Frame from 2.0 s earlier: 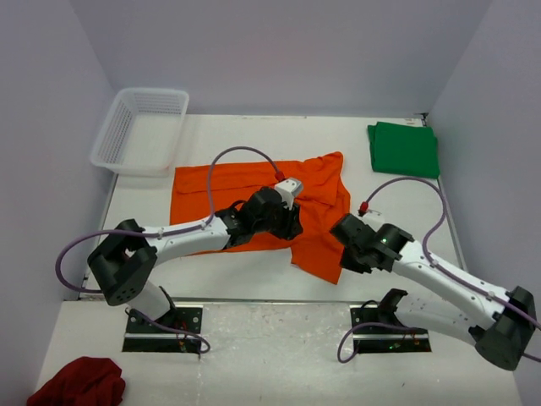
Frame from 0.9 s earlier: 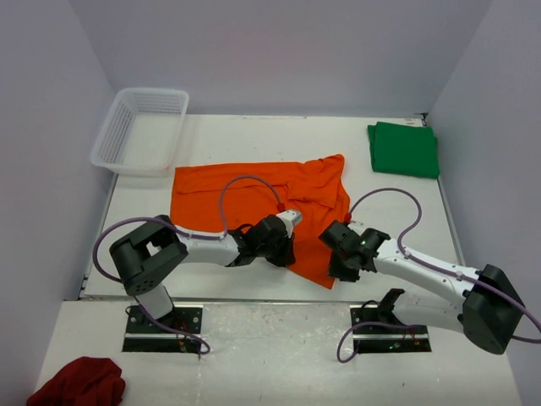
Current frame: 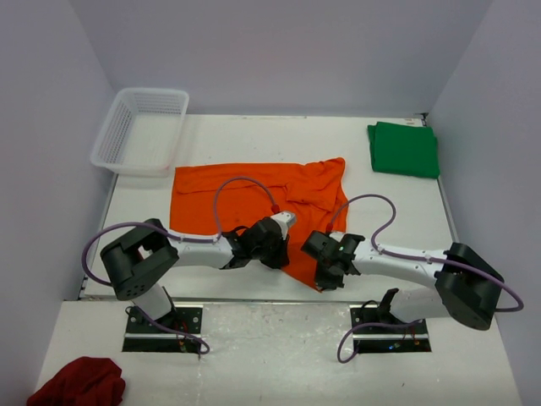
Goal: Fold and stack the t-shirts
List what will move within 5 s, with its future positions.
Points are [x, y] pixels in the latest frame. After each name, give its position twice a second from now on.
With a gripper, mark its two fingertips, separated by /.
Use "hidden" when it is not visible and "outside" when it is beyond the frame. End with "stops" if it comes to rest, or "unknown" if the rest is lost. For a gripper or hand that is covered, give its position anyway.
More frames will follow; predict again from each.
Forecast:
orange t-shirt: [264, 212] [263, 212] [262, 211] [262, 211] [262, 211] [262, 211] [263, 211] [265, 212] [269, 216] [271, 220] [269, 214]
robot's left gripper: [288, 262]/[288, 262] [271, 251]/[282, 255] [207, 241]/[223, 236] [174, 250]/[188, 242] [171, 257]/[182, 250] [171, 256]/[178, 251] [177, 251]/[177, 251] [176, 246]/[176, 246] [179, 248]/[179, 248] [178, 248]/[178, 248] [173, 225]/[173, 225]
robot's right gripper: [320, 288]/[320, 288] [321, 282]/[321, 282] [309, 270]/[309, 270] [304, 270]/[304, 270] [306, 271]/[306, 271] [307, 270]/[307, 270] [309, 271]/[309, 271] [323, 270]/[323, 270] [347, 276]/[347, 276] [355, 278]/[355, 278] [341, 236]/[341, 236]

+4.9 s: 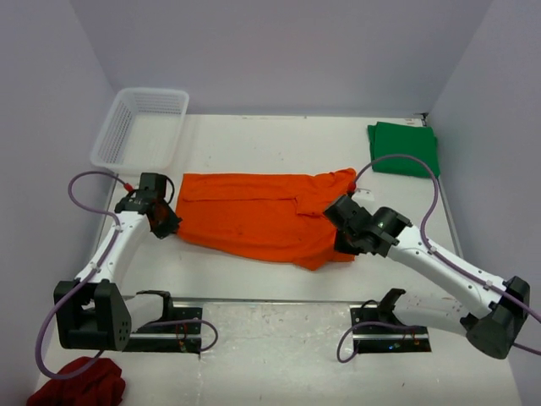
orange t-shirt: [270, 217] [267, 207] [266, 203] [266, 201] stops
robot's left gripper: [175, 231]/[175, 231] [173, 210]/[173, 210] [175, 200]/[175, 200] [177, 193]/[177, 193] [181, 185]/[181, 185] [172, 190]/[191, 181] [180, 184]/[206, 174] [204, 190]/[230, 184] [230, 189]/[250, 186] [239, 190]/[250, 189] [239, 191]/[249, 190]
robot's right gripper: [341, 247]/[341, 247] [345, 216]/[345, 216] [345, 197]/[345, 197] [349, 191]/[349, 191] [347, 187]/[347, 187] [343, 188]/[343, 188] [339, 184]/[339, 184] [332, 164]/[341, 165] [318, 181]/[330, 182] [302, 197]/[313, 197] [305, 201]/[308, 201]

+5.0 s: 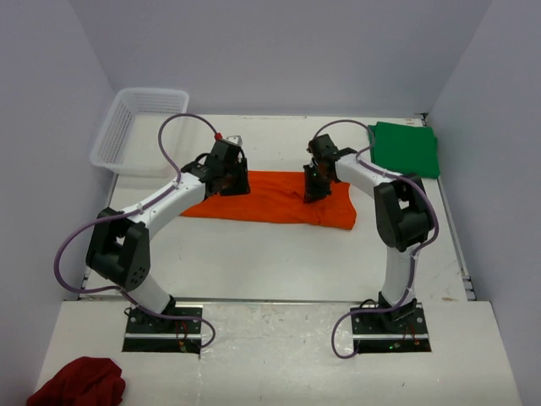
orange t-shirt: [265, 197] [266, 196] [266, 196] [266, 196] [272, 195] [274, 186] [244, 176] [247, 177] [248, 177] stops
robot's left gripper: [239, 191]/[249, 190] [238, 197]/[248, 196] [277, 194]/[277, 194] [327, 201]/[327, 201] [343, 204]/[343, 204] [332, 180]/[332, 180] [296, 154]/[296, 154] [281, 119]/[296, 119] [207, 184]/[207, 184] [189, 216]/[189, 216] [192, 224]/[192, 224]
robot's right gripper: [305, 201]/[308, 202] [289, 162]/[299, 162] [327, 195]/[327, 195] [348, 199]/[348, 199] [350, 217]/[350, 217] [342, 230]/[342, 230] [306, 242]/[306, 242] [293, 243]/[293, 243] [299, 236]/[299, 236] [302, 234]/[302, 234] [305, 236]/[305, 236]

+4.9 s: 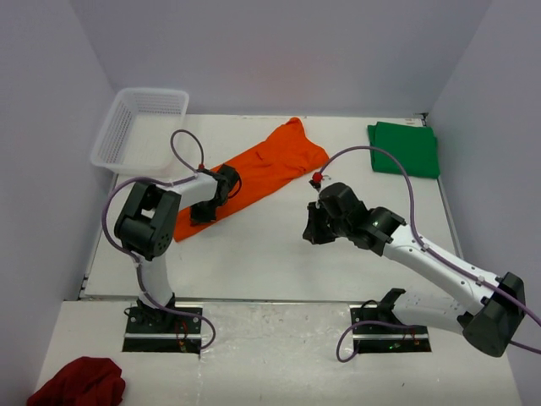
orange t-shirt: [248, 177] [257, 185] [274, 202] [287, 218] [287, 218] [287, 218] [284, 213] [281, 207] [279, 203] stops
robot's left gripper: [192, 224]/[192, 224] [202, 230]/[202, 230] [280, 262]/[280, 262] [309, 268]/[309, 268] [282, 181]/[282, 181] [290, 171]/[290, 171] [286, 165]/[286, 165] [271, 152]/[271, 152] [272, 147]/[274, 147] [260, 143]/[263, 143] [236, 220]/[250, 219]
robot's right gripper: [304, 235]/[304, 235] [307, 232]/[307, 232] [326, 208]/[326, 208] [332, 208]/[332, 208] [338, 219]/[338, 219] [316, 241]/[316, 241] [301, 258]/[301, 258] [299, 267]/[310, 266] [302, 270]/[313, 271] [306, 274]/[306, 274] [308, 275]/[308, 275]

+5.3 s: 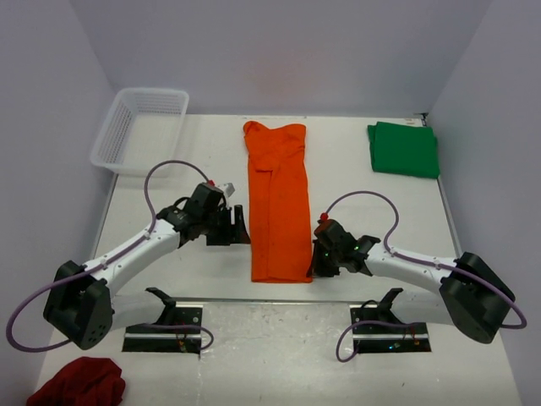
orange t-shirt: [278, 203] [278, 203] [278, 203] [278, 204] [279, 205] [276, 209] [276, 211] [276, 199] [276, 186] [276, 181] [276, 180]
robot's left gripper: [231, 243]/[249, 241] [247, 263]/[257, 264] [246, 271]/[257, 271] [247, 275]/[259, 276] [252, 277]/[252, 277] [242, 283]/[242, 283] [242, 282]/[242, 282] [245, 247]/[245, 247] [248, 194]/[248, 194] [249, 177]/[249, 177] [248, 171]/[256, 172]
robot's right gripper: [308, 275]/[308, 275] [307, 275]/[307, 275] [308, 275]/[308, 275] [309, 277]/[309, 277] [309, 277]/[309, 277] [310, 277]/[310, 277] [306, 288]/[306, 288] [295, 252]/[295, 252] [302, 205]/[302, 205] [303, 193]/[303, 193] [301, 180]/[301, 180]

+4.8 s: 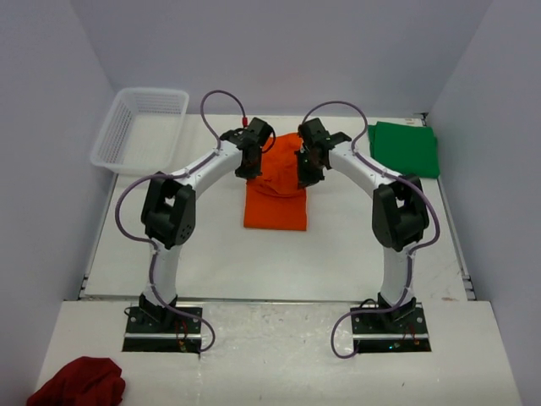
orange t-shirt: [276, 180] [277, 180] [277, 179] [277, 179] [277, 179] [277, 179] [277, 179] [277, 180] [275, 182] [268, 212] [266, 229]
robot's left gripper: [249, 178]/[249, 178] [237, 141]/[258, 142] [248, 200]/[248, 200] [240, 214]/[242, 214] [241, 219]/[244, 219] [241, 220]/[250, 221] [243, 225]/[254, 226] [245, 225]/[251, 225] [248, 228]/[248, 228] [250, 263]/[250, 263] [244, 281]/[244, 281]
robot's right gripper: [300, 188]/[300, 188] [310, 149]/[324, 150] [309, 208]/[319, 208] [305, 227]/[316, 227] [303, 227]/[312, 228] [304, 227]/[305, 227] [304, 227]/[304, 227] [304, 227]/[304, 227] [303, 228]/[303, 228] [304, 250]/[304, 250] [310, 272]/[310, 272]

